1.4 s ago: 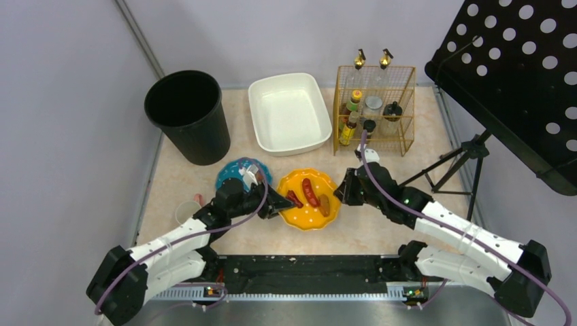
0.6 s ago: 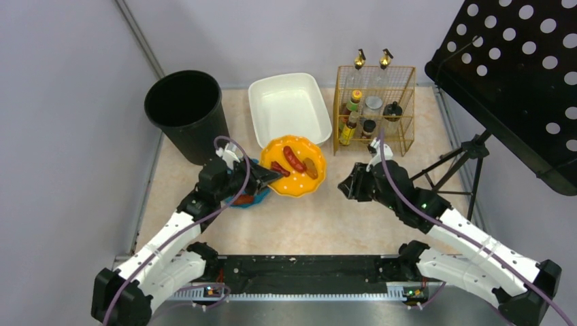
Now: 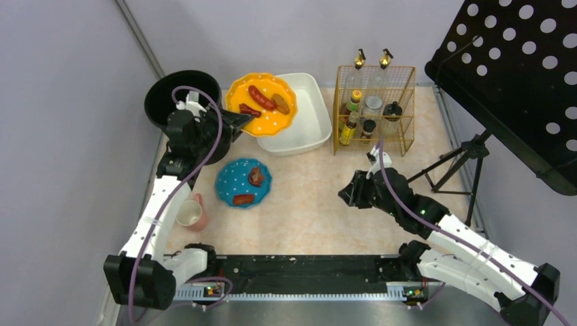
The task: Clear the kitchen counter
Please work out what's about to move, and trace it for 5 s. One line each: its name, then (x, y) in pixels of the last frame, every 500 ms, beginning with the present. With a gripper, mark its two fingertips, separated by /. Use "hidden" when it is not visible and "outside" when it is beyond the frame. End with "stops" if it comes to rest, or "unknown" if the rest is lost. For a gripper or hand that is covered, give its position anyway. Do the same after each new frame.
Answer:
yellow dotted plate: (261, 104) (225, 101) (189, 97) (162, 93) (164, 82) (165, 71) (178, 60) (214, 50) (258, 62) (279, 81) (288, 94)
long red sausage: (261, 97) (226, 94) (191, 91) (168, 90) hidden hidden hidden hidden hidden hidden hidden
dark red bacon strip: (250, 111) (216, 106) (182, 102) (158, 100) hidden hidden hidden hidden hidden hidden hidden
golden brown nugget: (280, 104) (245, 99) (210, 94) (185, 93) hidden hidden hidden hidden hidden hidden hidden
robot's left gripper: (250, 119)/(251, 115) (203, 96)/(203, 91) (169, 97)/(170, 91) (154, 113)/(156, 107) (155, 108)/(160, 103) (160, 90)/(167, 88) (158, 73)/(165, 71) (181, 54)/(188, 50) (245, 72)/(250, 69) (267, 88)/(271, 84) (276, 106)/(280, 102)
robot's right gripper: (340, 192)/(347, 192) (335, 197)/(341, 197) (331, 197)/(336, 196) (330, 201)/(335, 200) (329, 204)/(334, 204) (329, 207)/(334, 207) (329, 209)/(333, 208) (329, 208)/(333, 208) (331, 208)/(335, 207) stops

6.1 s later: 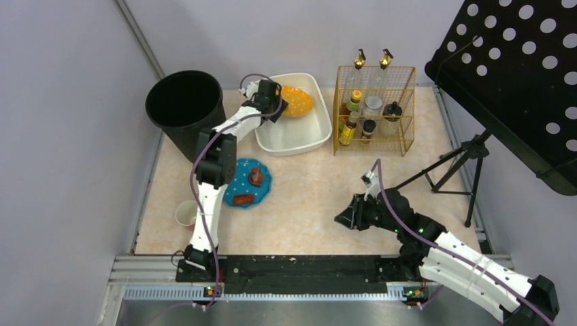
blue dotted plate: (243, 183) (243, 183) (243, 183) (243, 183) (243, 183) (243, 183) (243, 183) (243, 183) (243, 183) (243, 189) (263, 194)
lumpy brown meat piece: (256, 176) (256, 176) (256, 176) (256, 176) (256, 176) (256, 176) (256, 176) (256, 176) (256, 177) (252, 179) (273, 185)
oblong red-brown meat piece: (243, 199) (243, 199) (243, 199) (243, 199) (243, 199) (243, 199) (243, 199) (243, 199) (243, 199) (248, 204) (267, 210)
robot's left gripper: (280, 114)/(286, 105) (279, 121)/(292, 104) (276, 127)/(291, 111) (265, 119)/(284, 103) (258, 152)/(281, 141) (235, 178)/(259, 168) (226, 183)/(250, 173) (222, 186)/(246, 177) (224, 188)/(248, 179) (223, 190)/(248, 182) (231, 192)/(256, 186)
robot's right gripper: (336, 217)/(340, 217) (336, 218)/(340, 217) (335, 218)/(340, 217) (333, 216)/(339, 215) (324, 214)/(332, 212) (297, 202)/(306, 201) (269, 196)/(277, 195) (264, 192)/(272, 192) (264, 186)/(269, 187) (267, 185)/(267, 185) (288, 192)/(288, 192)

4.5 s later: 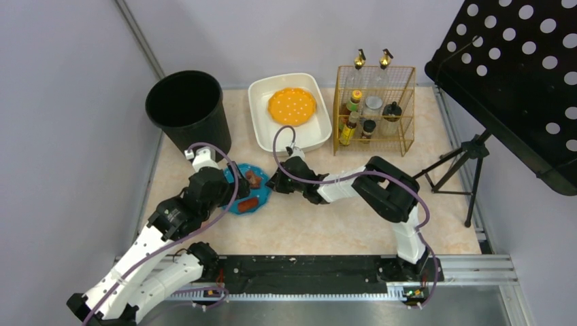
blue dotted plate: (243, 189) (263, 194) (282, 199) (302, 203) (304, 204) (305, 206) (305, 207) (305, 208) (305, 209) (303, 205) (294, 181)
lumpy brown meat piece: (252, 179) (273, 185) (293, 190) (313, 195) (316, 197) (317, 198) (317, 200) (318, 201) (319, 202) (318, 198) (312, 175)
oblong red-brown meat piece: (248, 204) (267, 210) (285, 215) (304, 221) (307, 222) (307, 224) (308, 225) (309, 227) (309, 228) (308, 225) (302, 201)
robot's left gripper: (223, 190)/(248, 182) (232, 192)/(256, 186) (248, 198)/(271, 193) (260, 205)/(281, 200) (265, 212)/(285, 206) (276, 209)/(293, 203) (285, 208)/(296, 203) (290, 211)/(294, 208) (291, 211)/(294, 209) (287, 209)/(290, 207) (280, 205)/(283, 203)
robot's right gripper: (267, 185)/(267, 185) (288, 192)/(289, 192) (319, 199)/(319, 199) (328, 204)/(328, 204) (330, 205)/(330, 205) (330, 207)/(330, 207) (330, 208)/(330, 209) (330, 209)/(330, 209) (330, 209)/(331, 209) (329, 207)/(334, 208) (335, 202)/(344, 204)

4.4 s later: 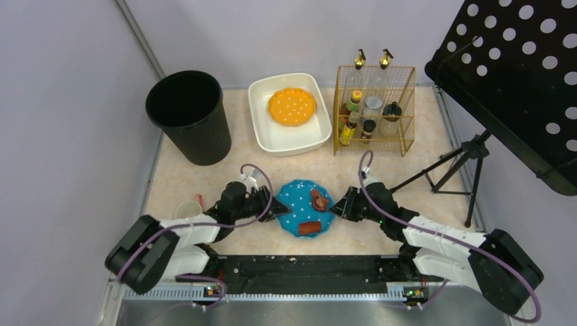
blue dotted plate: (305, 208) (295, 184) (286, 161) (273, 134) (220, 104) (186, 91) (164, 94) (155, 100) (166, 91) (177, 79) (188, 66)
lumpy brown meat piece: (319, 201) (313, 178) (306, 155) (297, 130) (241, 92) (205, 76) (181, 80) (173, 90) (181, 91) hidden hidden
oblong red-brown meat piece: (309, 228) (303, 204) (297, 180) (287, 154) (240, 114) (208, 96) (188, 98) (180, 106) (185, 107) hidden hidden
robot's left gripper: (289, 211)/(291, 209) (281, 206)/(284, 204) (278, 189)/(280, 187) (255, 142)/(257, 139) (209, 114)/(209, 109) (179, 106)/(178, 100) (151, 106)/(151, 100) (143, 120)/(145, 113) (151, 108)/(155, 103) (159, 89)/(166, 86) (173, 73)/(180, 72)
robot's right gripper: (330, 209)/(333, 209) (334, 203)/(343, 205) (338, 201)/(347, 203) (337, 205)/(346, 207) (331, 205)/(340, 207) (325, 206)/(333, 207) (323, 206)/(331, 207) stops

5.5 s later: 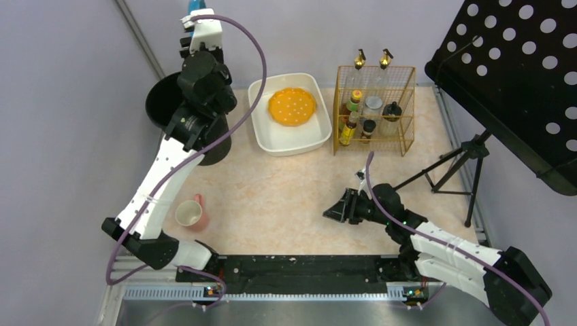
blue dotted plate: (196, 32) (270, 71) (286, 91) (290, 103) stops
robot's left gripper: (190, 50)/(198, 49) (256, 71)/(263, 70) (267, 96)/(272, 94) (280, 109)/(284, 107) (276, 110)/(279, 107) (281, 109)/(284, 105) (281, 115)/(287, 107) (282, 120)/(290, 110) (274, 124)/(283, 113) (273, 122)/(278, 116) (275, 113)/(276, 113)
robot's right gripper: (324, 213)/(331, 213) (325, 214)/(331, 214) (327, 217)/(333, 217) (328, 219)/(334, 219) (329, 222)/(335, 222) stops

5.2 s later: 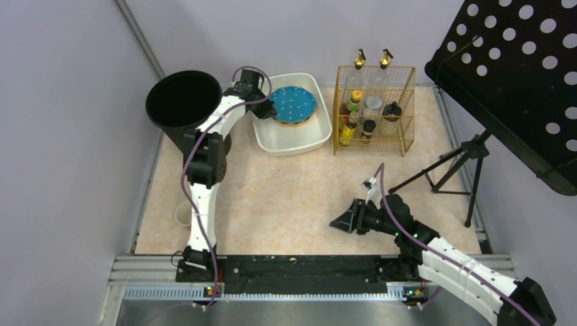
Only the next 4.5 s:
robot's left gripper: (275, 114)/(276, 113) (276, 122)/(279, 119) (267, 112)/(279, 106) (242, 140)/(256, 135) (217, 185)/(231, 180) (199, 206)/(213, 200) (194, 212)/(207, 206) (199, 212)/(211, 208) (202, 211)/(209, 209) (208, 210)/(209, 209)
robot's right gripper: (331, 223)/(337, 223) (329, 223)/(335, 223) (327, 222)/(333, 221) (313, 225)/(320, 224) (308, 225)/(315, 223) (305, 229)/(311, 226) (302, 229)/(308, 226) stops

